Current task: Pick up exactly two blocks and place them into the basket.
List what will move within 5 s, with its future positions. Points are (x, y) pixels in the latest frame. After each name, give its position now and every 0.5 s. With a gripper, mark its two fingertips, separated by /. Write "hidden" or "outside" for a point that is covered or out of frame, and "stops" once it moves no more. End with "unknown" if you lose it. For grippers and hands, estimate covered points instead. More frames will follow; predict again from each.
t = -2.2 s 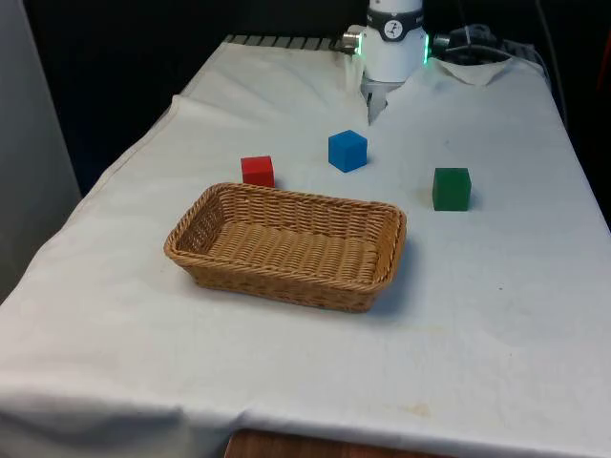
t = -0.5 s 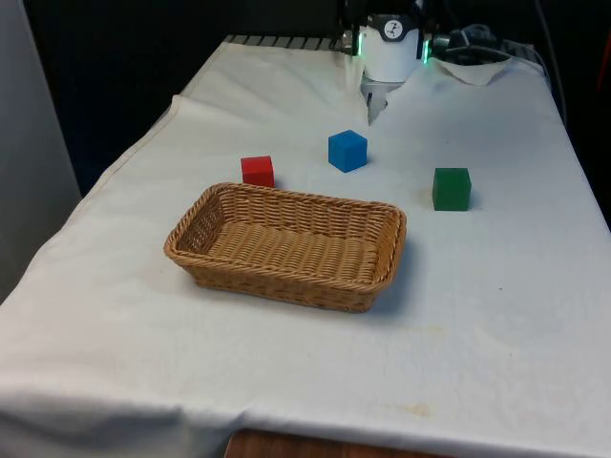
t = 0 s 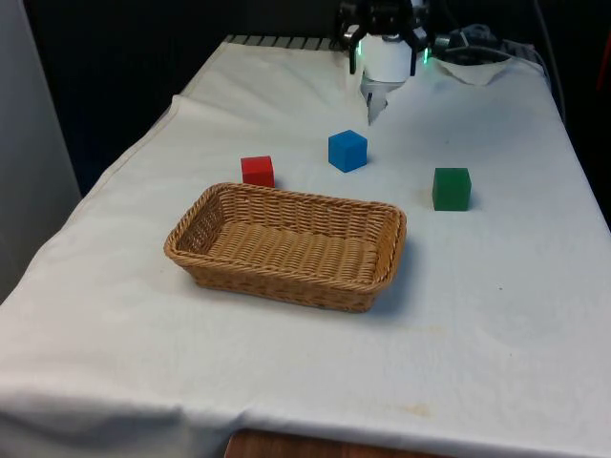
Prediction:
blue cube: (347, 151) (347, 151) (347, 151) (347, 151) (347, 151) (347, 151) (347, 151) (346, 149) (349, 139) (355, 124) (353, 112)
black robot gripper: (352, 73)/(412, 74) (340, 89)/(395, 90) (330, 110)/(384, 110) (330, 121)/(383, 123) (326, 128)/(377, 132) (317, 144)/(369, 151) (317, 150)/(364, 157) (322, 153)/(358, 159) (327, 146)/(360, 150) (333, 131)/(367, 134) (330, 119)/(366, 121)

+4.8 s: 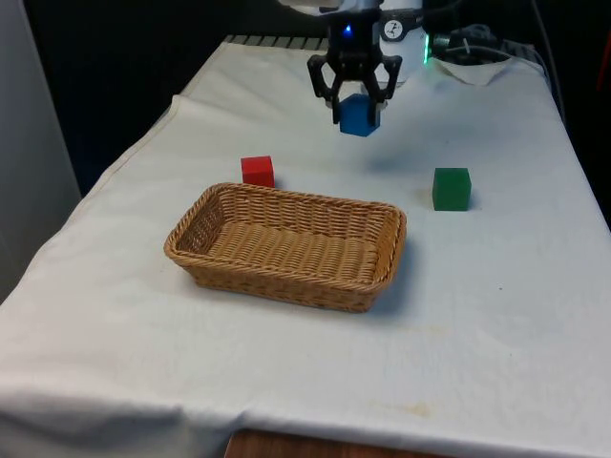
blue cube: (359, 114) (344, 107) (331, 106) (318, 116) (303, 134) (290, 159) (274, 187) (261, 208) (260, 223) stops
black robot gripper: (336, 122)/(371, 125) (321, 115)/(358, 116) (307, 114)/(346, 115) (293, 125)/(334, 126) (277, 143)/(320, 145) (266, 169)/(310, 171) (250, 198)/(294, 200) (230, 208)/(285, 210) (218, 198)/(288, 201) (220, 178)/(294, 182) (238, 157)/(313, 160)

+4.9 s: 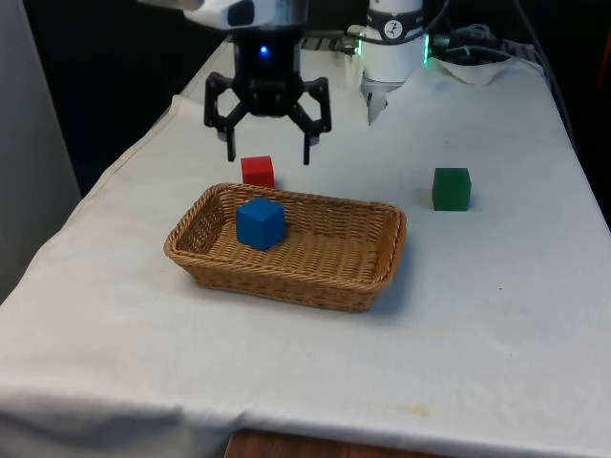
black robot gripper: (231, 160)/(306, 163) (266, 144)/(341, 147) (284, 130)/(358, 132) (295, 125)/(366, 127) (322, 119)/(392, 120) (353, 114)/(422, 113) (390, 122)/(459, 121) (419, 131)/(488, 131) (431, 146)/(499, 146) (437, 168)/(502, 167) (437, 180)/(498, 184)

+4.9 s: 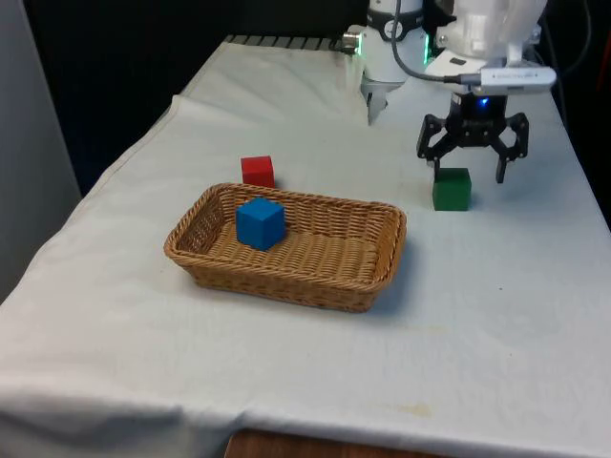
black robot gripper: (436, 179)/(499, 182) (439, 180)/(491, 192) (444, 173)/(507, 170) (443, 166)/(505, 162) (442, 160)/(503, 153) (441, 167)/(498, 157) (436, 178)/(490, 165) (422, 189)/(471, 174) (424, 192)/(465, 177) (426, 195)/(459, 180) (429, 186)/(461, 172)

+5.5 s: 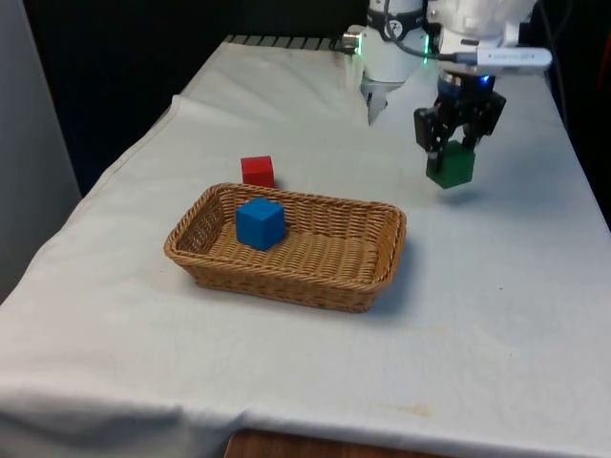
green cube: (451, 164) (457, 152) (462, 144) (455, 151) (426, 163) (394, 173) (366, 181) (345, 191) (333, 212) (328, 229) (327, 232)
black robot gripper: (433, 171)/(466, 156) (439, 159)/(473, 143) (442, 151)/(479, 134) (434, 160)/(474, 141) (405, 173)/(444, 153) (373, 182)/(414, 164) (345, 189)/(385, 173) (324, 198)/(364, 185) (314, 217)/(353, 207) (303, 224)/(359, 217) (295, 220)/(363, 213)

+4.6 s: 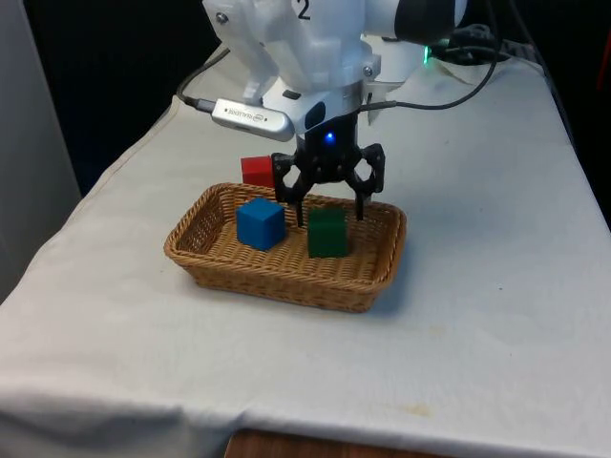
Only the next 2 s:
black robot gripper: (301, 225)/(360, 219) (294, 219)/(364, 212) (298, 176)/(370, 170) (321, 152)/(395, 146) (345, 129)/(419, 122)

